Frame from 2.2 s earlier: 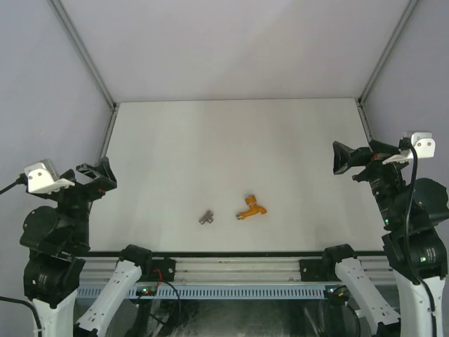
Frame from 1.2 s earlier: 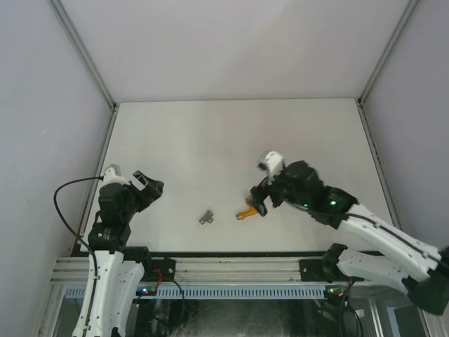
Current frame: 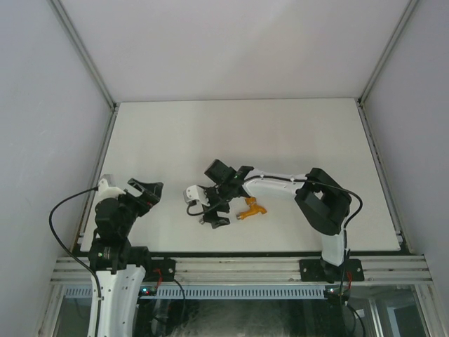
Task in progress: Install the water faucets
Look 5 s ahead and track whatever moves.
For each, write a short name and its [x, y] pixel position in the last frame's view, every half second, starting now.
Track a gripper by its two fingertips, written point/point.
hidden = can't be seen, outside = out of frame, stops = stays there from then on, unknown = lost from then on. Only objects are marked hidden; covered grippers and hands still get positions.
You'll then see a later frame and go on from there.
silver metal tee fitting: [206, 217] [206, 217] [206, 218] [205, 219] [207, 217] [215, 203] [217, 203] [217, 205] hidden [214, 199] [206, 197]
robot's left gripper: [145, 196]/[160, 184] [145, 196]/[160, 184] [145, 197]/[160, 184] [146, 197]/[161, 185] [149, 196]/[164, 184] [178, 190]/[189, 188] [204, 199]/[214, 203] [214, 201]/[222, 204] [221, 202]/[227, 204] [222, 202]/[224, 203] [209, 196]/[211, 198]
robot's right gripper: [214, 226]/[209, 207] [211, 227]/[206, 209] [209, 226]/[206, 213] [208, 229]/[207, 217] [212, 225]/[213, 213] [218, 209]/[221, 196] [217, 211]/[221, 197] [216, 211]/[220, 198] [216, 210]/[220, 197] [214, 212]/[220, 194] [247, 184]/[263, 168]

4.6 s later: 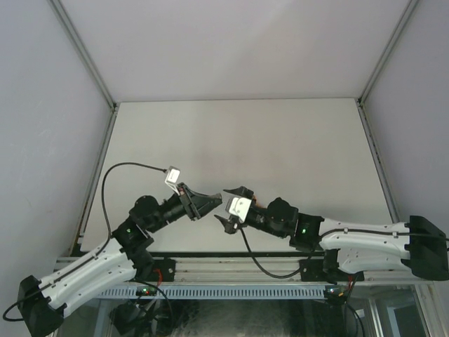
silver metal tee fitting: [214, 199] [204, 197] [205, 200] [210, 205] [224, 214] [226, 216] [227, 216] [229, 214] [229, 213] [228, 201] [223, 200]
robot's left gripper: [219, 199]/[220, 200] [208, 197]/[210, 198] [208, 201]/[210, 202] [215, 207]/[217, 208] [227, 215]/[230, 216] [228, 217]/[231, 217] [231, 218]/[234, 218] [234, 215]/[236, 215] [233, 215]/[236, 215] [233, 201]/[235, 202] [225, 202]/[227, 202]
robot's right gripper: [216, 213]/[224, 190] [255, 178]/[272, 170] [248, 193]/[262, 192] [243, 200]/[255, 200] [249, 208]/[257, 210] [249, 205]/[257, 207] [250, 205]/[256, 208] [247, 203]/[250, 206] [248, 202]/[250, 204] [251, 199]/[253, 198] [251, 209]/[256, 207]

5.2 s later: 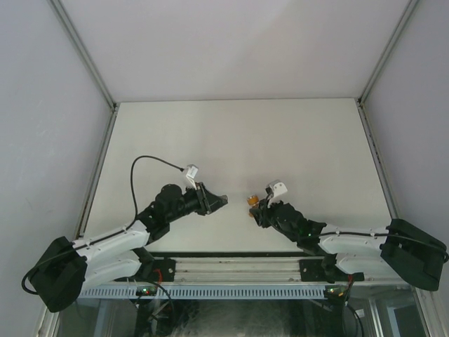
silver metal tee fitting: [220, 200] [219, 201] [217, 202] [212, 198] [212, 209] [211, 187] [206, 163] [204, 158] stops
orange faucet: [255, 208] [258, 210] [263, 209] [266, 196] [264, 203] [262, 180] [259, 155] [255, 149] [247, 158] [243, 159] [239, 158]
robot's left gripper: [223, 201]/[226, 201] [223, 201]/[225, 201] [221, 203]/[223, 203] [217, 201]/[219, 202] [220, 215]/[221, 216] [214, 179]/[213, 180] [212, 157]/[212, 158] [211, 159]/[209, 161] [213, 164]/[211, 166] [214, 162]/[212, 164] [215, 160]/[213, 162]
robot's right gripper: [251, 210]/[256, 208] [255, 215]/[260, 213] [261, 214]/[266, 212] [261, 201]/[263, 197] [262, 215]/[263, 207] [260, 178]/[261, 171] [259, 154]/[259, 148] [251, 158]/[250, 150] [244, 164]/[244, 155] [241, 165]/[240, 157] [237, 164]/[236, 156]

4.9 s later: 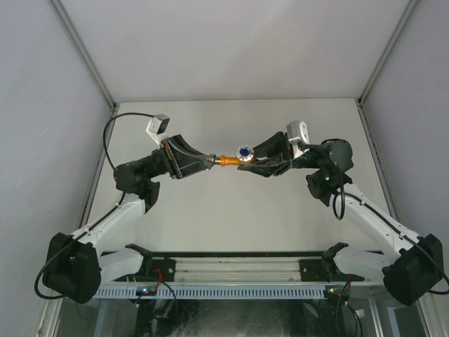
silver metal tee fitting: [206, 159] [206, 158] [206, 158] [206, 158] [205, 158] [204, 157] [203, 157] [202, 159] [204, 165] [205, 169] [204, 169]
orange faucet: [239, 158] [237, 156] [236, 155] [236, 154] [236, 152] [235, 150] [234, 148] [233, 149] [232, 153] stops
robot's left gripper: [215, 160]/[213, 162] [215, 160]/[213, 161] [215, 160]/[213, 161] [215, 160]/[213, 161] [215, 159]/[214, 162] [213, 158]/[212, 161] [212, 157]/[212, 161] [210, 158]/[211, 163] [211, 162]/[213, 167] stops
robot's right gripper: [237, 165]/[237, 156] [236, 162]/[235, 154] [235, 162]/[234, 153] [235, 161]/[234, 153] [234, 159]/[234, 152] [233, 155]/[232, 151] [230, 151]/[230, 150] [228, 151]/[227, 152] [227, 153]/[226, 156] [227, 157]/[226, 161] [228, 156]/[227, 159]

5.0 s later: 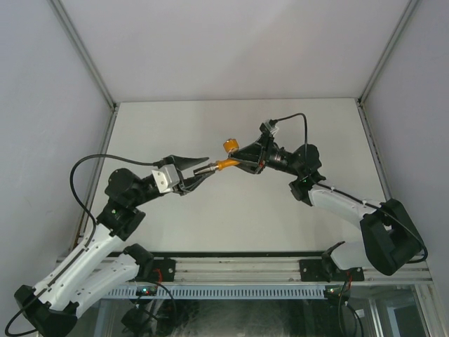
silver metal tee fitting: [204, 169] [206, 169] [212, 162] [216, 161] [217, 160] [217, 160] [215, 161] [215, 159] [215, 157] [218, 157] [220, 160]
orange faucet: [232, 157] [233, 157] [241, 151] [244, 149] [245, 148] [245, 147] [243, 147] [244, 147] [244, 146] [247, 147] [250, 152]
robot's left gripper: [209, 159]/[214, 170] [206, 151]/[218, 179] [187, 143]/[200, 155] [198, 157]/[201, 150] [207, 168]/[206, 151] [218, 164]/[212, 147] [223, 163]/[220, 155] [222, 159]/[221, 156] [223, 156]/[222, 154] [225, 158]/[224, 156] [227, 161]/[226, 159]
robot's right gripper: [228, 156]/[227, 159] [229, 155]/[228, 158] [238, 149]/[237, 150] [241, 147]/[240, 148] [242, 145]/[241, 145] [240, 146]/[239, 146] [239, 147]/[239, 145] [239, 147]/[238, 146] [238, 151]/[237, 148] [242, 153]/[241, 149] [243, 152]/[242, 150]

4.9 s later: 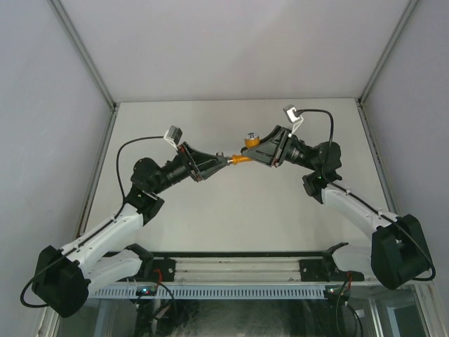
silver metal tee fitting: [220, 160] [220, 162] [219, 166] [219, 166] [218, 167] [218, 167] [219, 165] [219, 166] [220, 170] [220, 173] [221, 176]
orange faucet: [250, 152] [249, 154] [248, 155] [248, 155] [248, 156] [248, 156] [248, 156] [248, 157] [248, 162] [249, 167] [250, 172]
robot's left gripper: [227, 161]/[226, 159] [227, 162]/[226, 160] [226, 161]/[225, 158] [226, 160]/[225, 158] [225, 161]/[224, 158] [225, 161]/[224, 158] [225, 162]/[225, 161] [225, 163]/[225, 162] [229, 164]/[228, 164] [226, 171]/[226, 171] [227, 173]/[227, 172]
robot's right gripper: [242, 151]/[241, 149] [242, 153]/[241, 151] [241, 155]/[240, 153] [240, 155]/[239, 152] [240, 155]/[239, 152] [240, 155]/[239, 152] [240, 154]/[239, 152] [242, 159]/[242, 155] [259, 155]/[264, 148] [273, 169]/[290, 140] [270, 173]/[278, 148]

